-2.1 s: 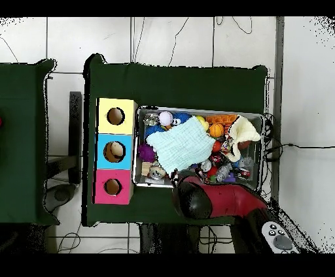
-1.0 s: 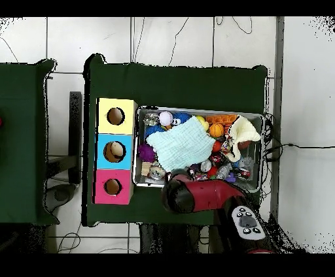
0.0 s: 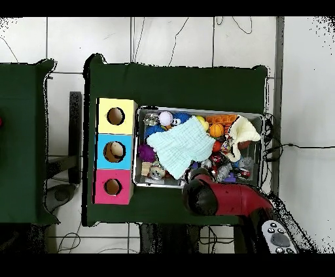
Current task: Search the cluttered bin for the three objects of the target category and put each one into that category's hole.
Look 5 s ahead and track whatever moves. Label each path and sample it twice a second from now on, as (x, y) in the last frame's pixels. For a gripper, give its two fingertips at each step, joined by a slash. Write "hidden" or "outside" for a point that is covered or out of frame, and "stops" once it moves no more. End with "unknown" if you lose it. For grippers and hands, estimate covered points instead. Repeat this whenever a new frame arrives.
multicoloured dotted cloth: hidden hidden (195, 178) (195, 179) (194, 179) (194, 179) (194, 179) (193, 179) (192, 175) (191, 170) (184, 164)
gripper: (196, 168)/(206, 166) (193, 170)/(203, 169) (190, 178)/(200, 176) (187, 183)/(197, 182) (185, 181)/(195, 180) (187, 181)/(192, 180) (189, 181)/(189, 181) (188, 180)/(188, 180) (188, 175)/(188, 175) (185, 168)/(185, 168) (179, 168)/(179, 168)

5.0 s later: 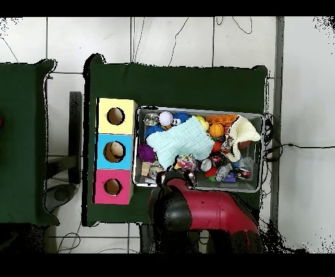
multicoloured dotted cloth: (184, 164) (170, 164) (151, 169) (137, 179) (131, 189) (122, 199) (107, 209) (109, 205) (109, 197) (104, 201) (98, 208)
gripper: (179, 168)/(179, 168) (163, 168)/(163, 168) (142, 175)/(142, 175) (128, 185)/(128, 185) (124, 194)/(124, 194) (115, 205)/(115, 205) (96, 217)/(96, 217) (97, 211)/(97, 211) (96, 202)/(96, 202) (90, 208)/(90, 208) (82, 219)/(82, 219)

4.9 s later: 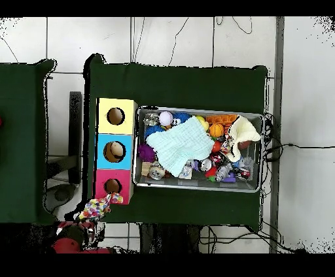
multicoloured dotted cloth: (99, 206) (94, 210) (97, 204) (101, 194) (102, 192) (106, 186) (111, 183) (105, 186) (102, 188) (100, 183) (99, 178)
gripper: (85, 217)/(85, 217) (82, 219)/(82, 219) (85, 210)/(85, 210) (92, 196)/(92, 196) (90, 192)/(90, 192) (98, 187)/(98, 187) (108, 184)/(108, 184) (100, 188)/(100, 188) (95, 190)/(95, 190) (92, 186)/(92, 186) (89, 177)/(89, 177)

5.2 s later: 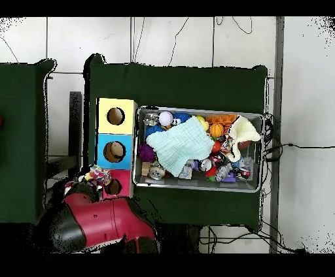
multicoloured dotted cloth: (98, 176) (110, 178) (114, 186) (104, 193) (103, 201) (108, 208) (110, 209) (110, 207) (107, 206) (105, 202) (105, 195)
gripper: (91, 178)/(91, 178) (107, 180)/(107, 180) (110, 195)/(110, 195) (95, 209)/(95, 209) (93, 216)/(93, 216) (101, 222)/(101, 222) (104, 223)/(104, 223) (101, 218)/(101, 218) (98, 215)/(98, 215) (95, 210)/(95, 210) (95, 201)/(95, 201)

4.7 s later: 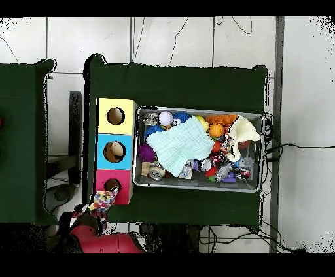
multicoloured dotted cloth: (104, 200) (106, 191) (108, 189) (111, 190) (114, 189) (114, 187) stops
gripper: (94, 207)/(94, 207) (97, 196)/(97, 196) (102, 195)/(102, 195) (104, 197)/(104, 197) (111, 197)/(111, 197) (112, 190)/(112, 190) (110, 189)/(110, 189) (114, 187)/(114, 187) (117, 185)/(117, 185) (118, 182)/(118, 182) (119, 181)/(119, 181)

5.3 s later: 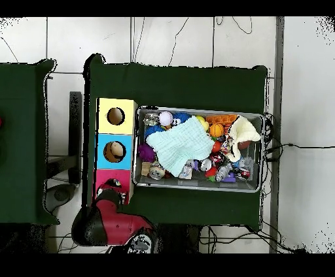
gripper: (119, 181)/(119, 181) (118, 182)/(118, 182) (111, 183)/(117, 185) (111, 182)/(117, 185) (109, 182)/(115, 185) (110, 187)/(111, 187) (110, 187)/(110, 187) (112, 188)/(112, 188) (112, 184)/(120, 187) (112, 185)/(120, 188) (116, 190)/(116, 190)

